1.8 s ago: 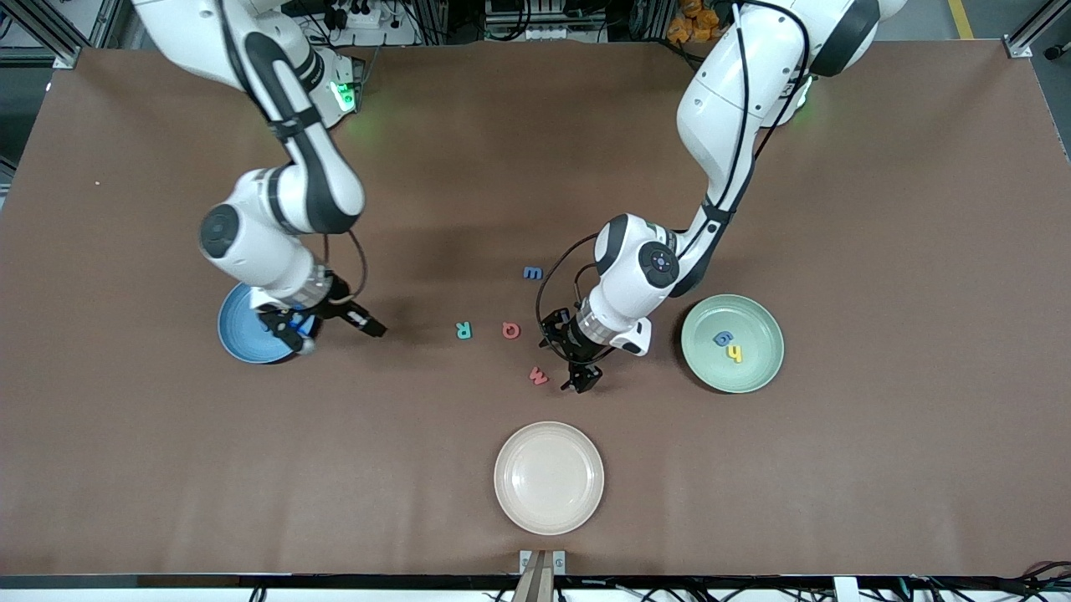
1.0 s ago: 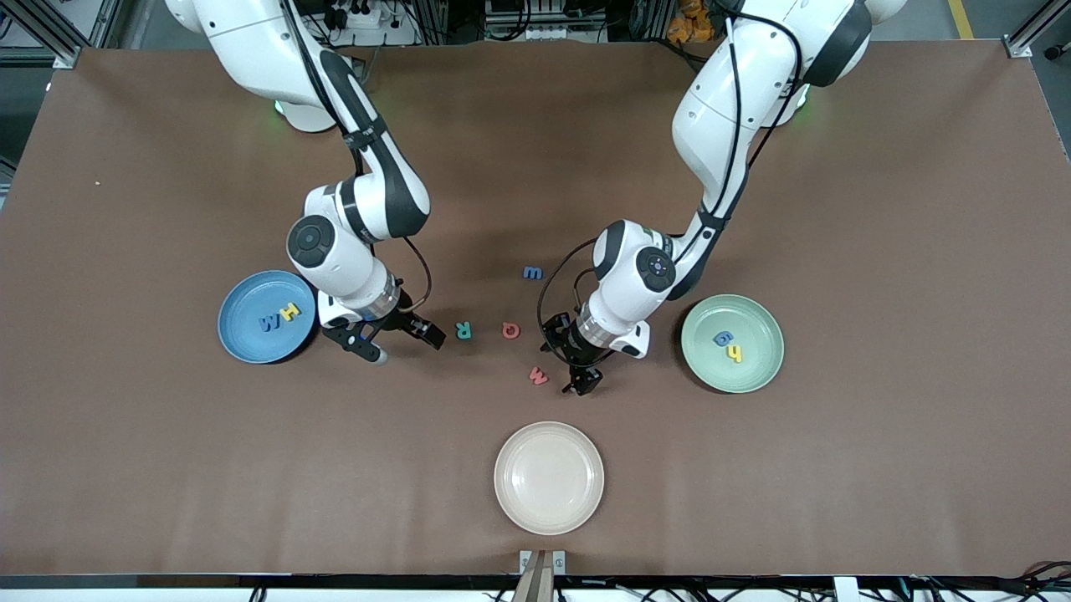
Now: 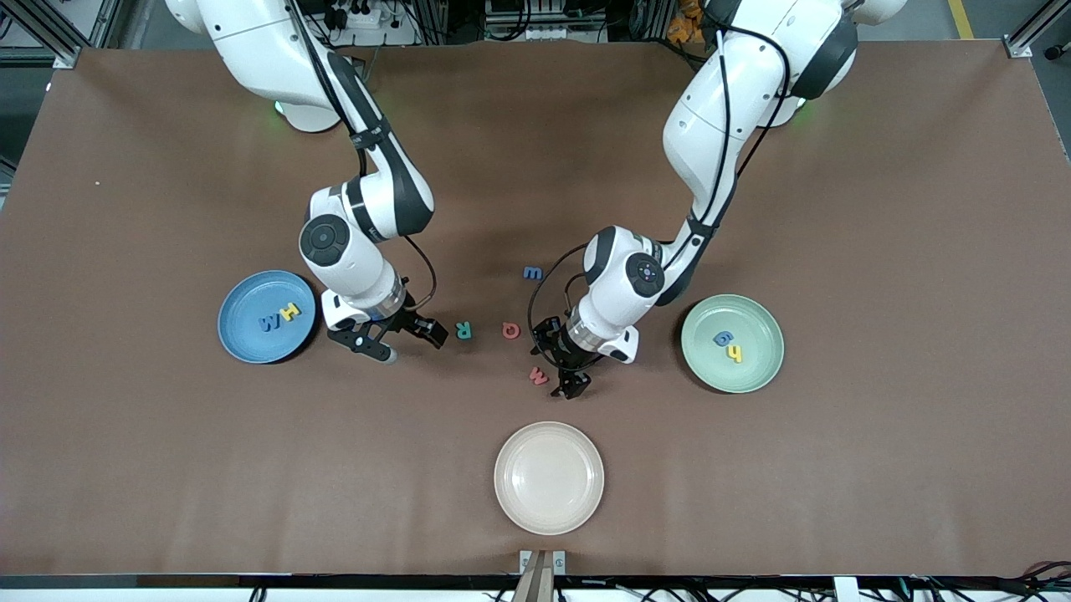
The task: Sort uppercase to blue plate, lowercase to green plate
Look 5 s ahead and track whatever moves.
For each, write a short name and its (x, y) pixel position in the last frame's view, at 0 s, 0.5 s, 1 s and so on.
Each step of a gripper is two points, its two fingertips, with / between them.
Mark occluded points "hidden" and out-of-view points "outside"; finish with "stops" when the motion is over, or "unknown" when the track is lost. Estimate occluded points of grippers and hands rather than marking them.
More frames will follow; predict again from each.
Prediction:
red lowercase letter w: (539, 376) (539, 376) (539, 376) (539, 377) (542, 381) (561, 375) (629, 363) (668, 359) (691, 354) (704, 348) (711, 344)
robot's left gripper: (553, 393)/(534, 355) (550, 397)/(530, 359) (546, 396)/(528, 362) (537, 391)/(529, 375) (540, 394)/(532, 378) (561, 387)/(552, 370) (626, 376)/(619, 358) (672, 372)/(666, 354) (694, 355)/(689, 336) (720, 354)/(712, 324) (708, 354)/(701, 309)
robot's right gripper: (401, 329)/(438, 344) (403, 330)/(437, 344) (403, 331)/(435, 344) (403, 331)/(435, 344) (403, 331)/(435, 344) (426, 326)/(458, 336) (454, 324)/(487, 326) (448, 334)/(477, 333) (452, 335)/(474, 334) stops

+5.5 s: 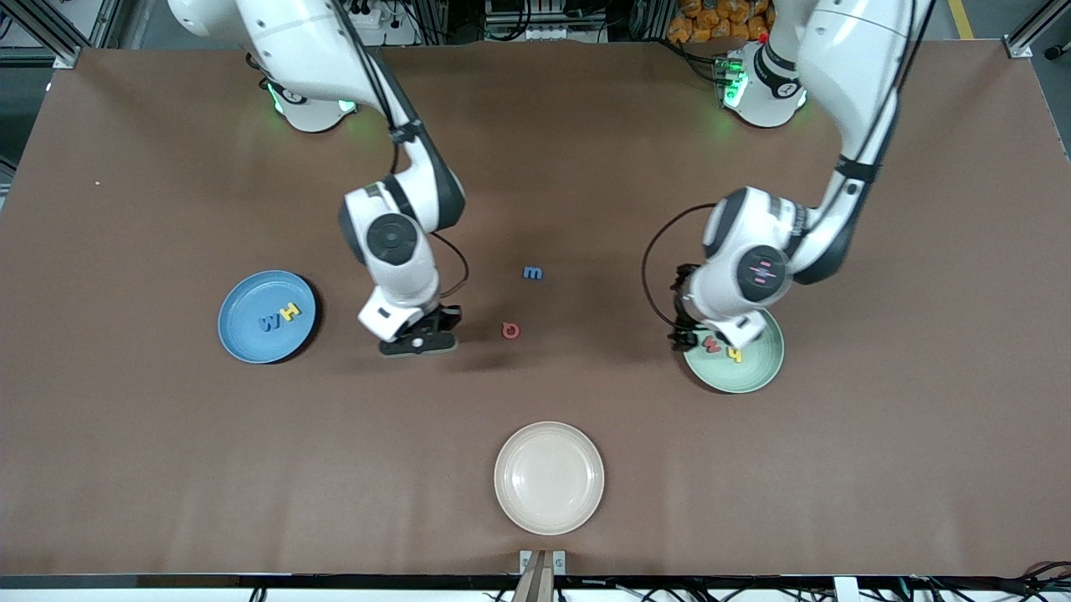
robot's left gripper: (672, 336)/(673, 291) (607, 297)/(617, 254) (575, 298)/(580, 255) (550, 291)/(553, 249) (539, 294)/(542, 253) (527, 293)/(531, 253) (524, 292)/(528, 253) (527, 297)/(530, 258) stops
robot's right gripper: (422, 336)/(436, 335) (312, 340)/(328, 338) (251, 334)/(265, 332) (248, 331)/(272, 328) (248, 329)/(278, 325) (235, 327)/(264, 323) (242, 325)/(269, 322) (254, 319)/(276, 316) (264, 316)/(285, 313) stops

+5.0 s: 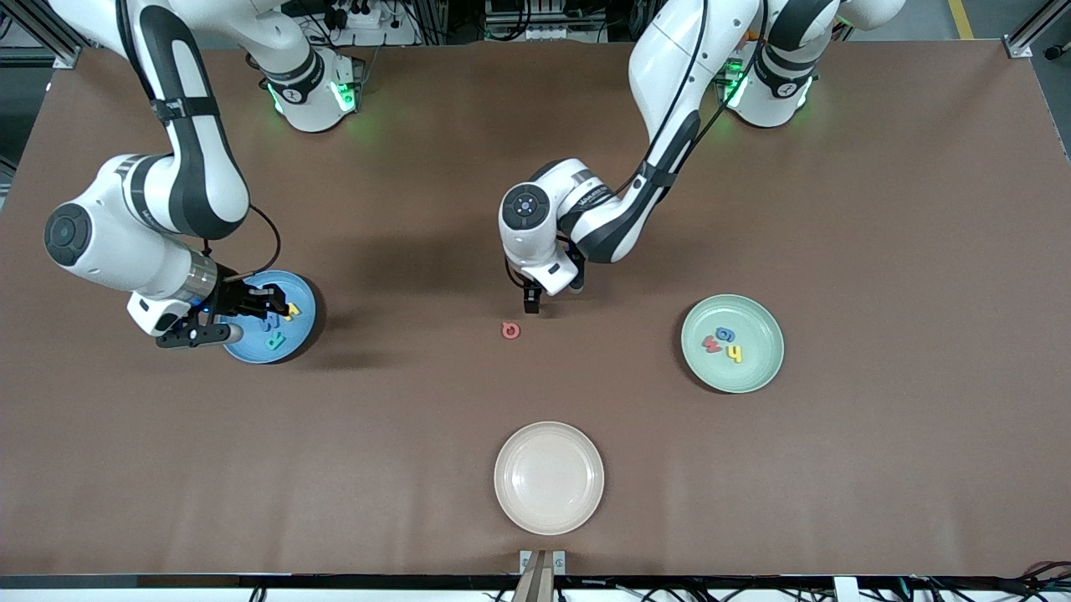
blue lowercase letter m: hidden hidden hidden hidden hidden hidden (671, 357) (708, 369) (743, 379) stops
robot's left gripper: (533, 304)/(534, 264) (533, 303)/(535, 264) (531, 303)/(534, 264) (531, 300)/(533, 263) (531, 291)/(532, 280) (582, 324)/(580, 311) (697, 373)/(692, 359) (760, 380)/(755, 366) (753, 374)/(744, 337) (772, 383)/(766, 335) (802, 373)/(810, 324)
robot's right gripper: (267, 313)/(287, 311) (267, 311)/(288, 308) (269, 307)/(288, 304) (267, 305)/(286, 302) (266, 305)/(286, 302) (266, 305)/(286, 302) (370, 299)/(390, 300) (464, 305)/(484, 308) (487, 331)/(508, 335) stops

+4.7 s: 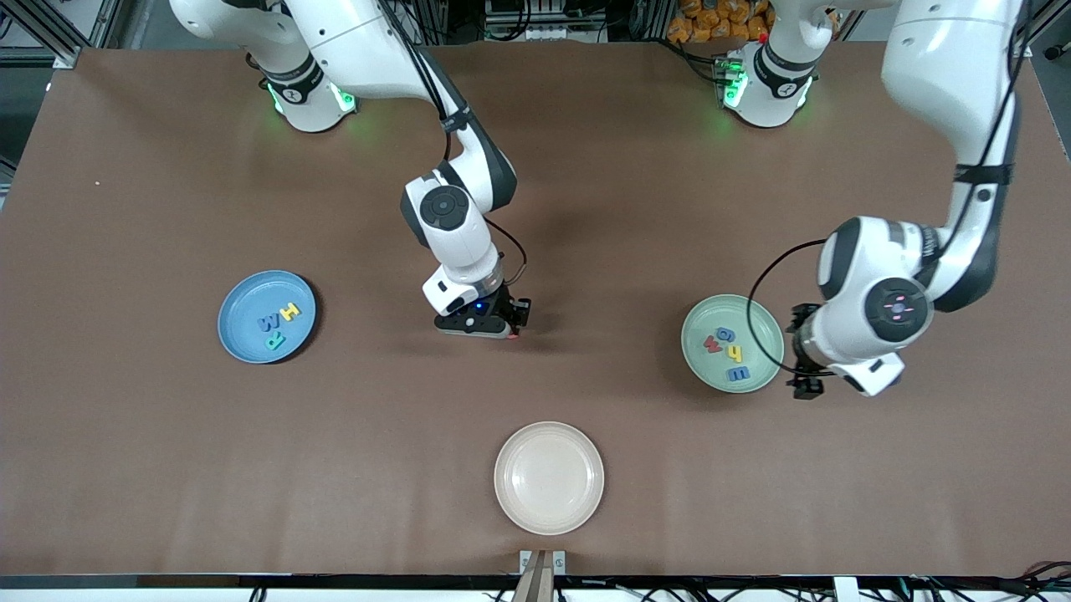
robot's left gripper: (792, 383)/(789, 334) (802, 364)/(817, 317) (799, 321)/(831, 281) (814, 290)/(864, 267) (847, 269)/(912, 261) (855, 238)/(927, 235) (853, 225)/(925, 223) (846, 227)/(917, 226) (854, 227)/(926, 227) (860, 219)/(934, 223) (862, 221)/(935, 224)
robot's right gripper: (493, 329)/(516, 331) (494, 334)/(517, 335) (499, 335)/(521, 337) (499, 335)/(520, 337) (500, 336)/(518, 337) (500, 337)/(517, 338) (495, 341)/(512, 342) (452, 348)/(469, 348) (325, 351)/(346, 349) (230, 336)/(249, 333) (235, 333)/(255, 329)

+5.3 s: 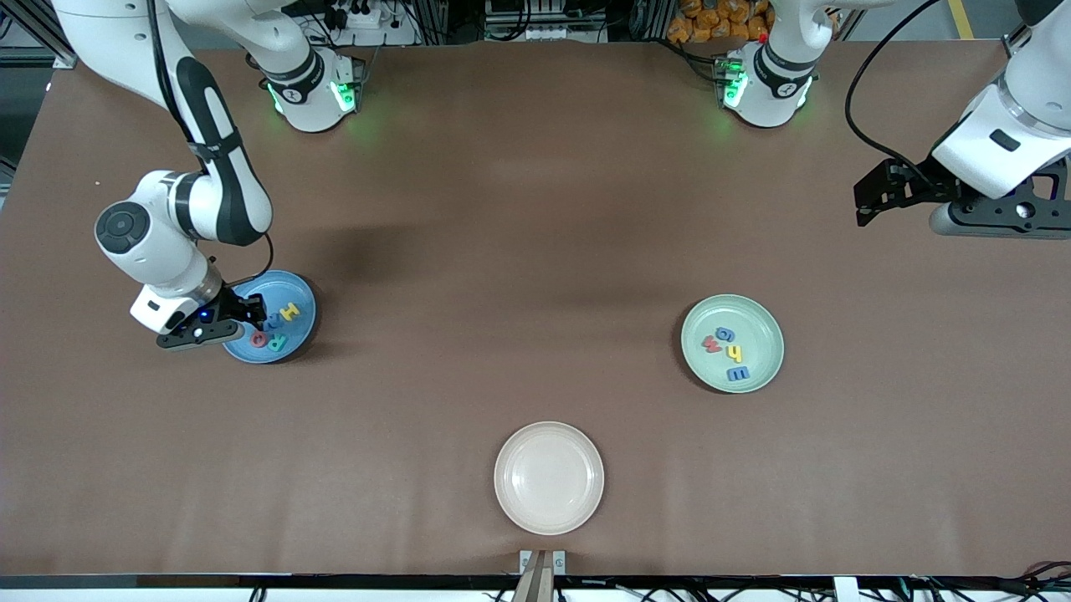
robot's right gripper: (230, 333)/(258, 327) (228, 326)/(264, 320) (163, 330)/(211, 327) (86, 318)/(146, 313) (79, 310)/(152, 301) (60, 306)/(140, 295) (52, 301)/(133, 292) outside/(50, 288) outside/(64, 288) outside/(36, 289) outside/(34, 287)

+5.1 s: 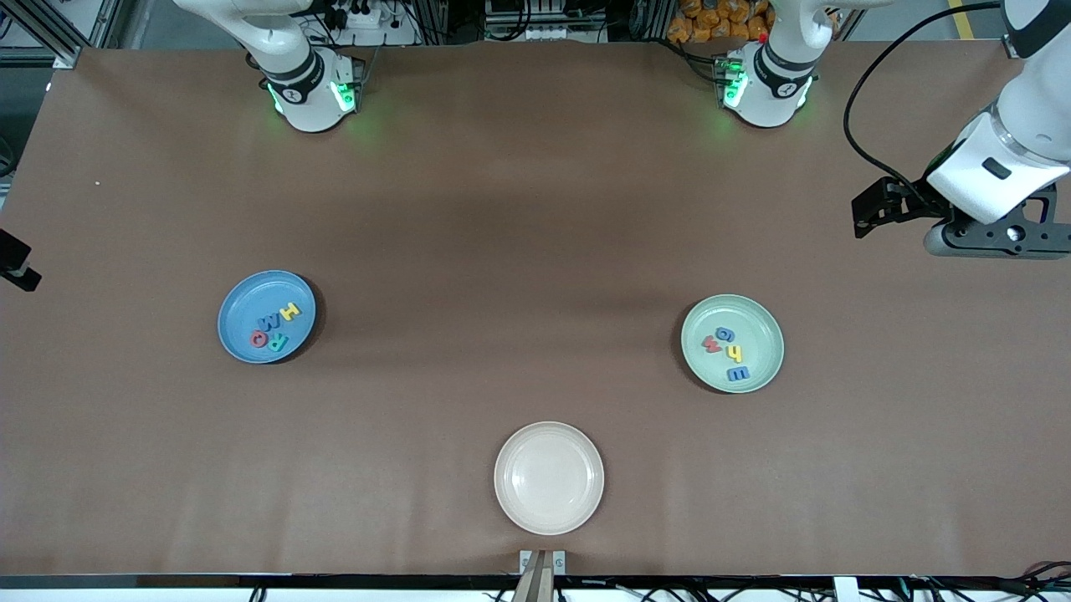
robot's right gripper: outside/(35, 286) outside/(49, 277) outside/(62, 263) (13, 240)/(80, 244) (22, 232)/(88, 237) (39, 239)/(103, 241) (45, 244)/(109, 243) stops

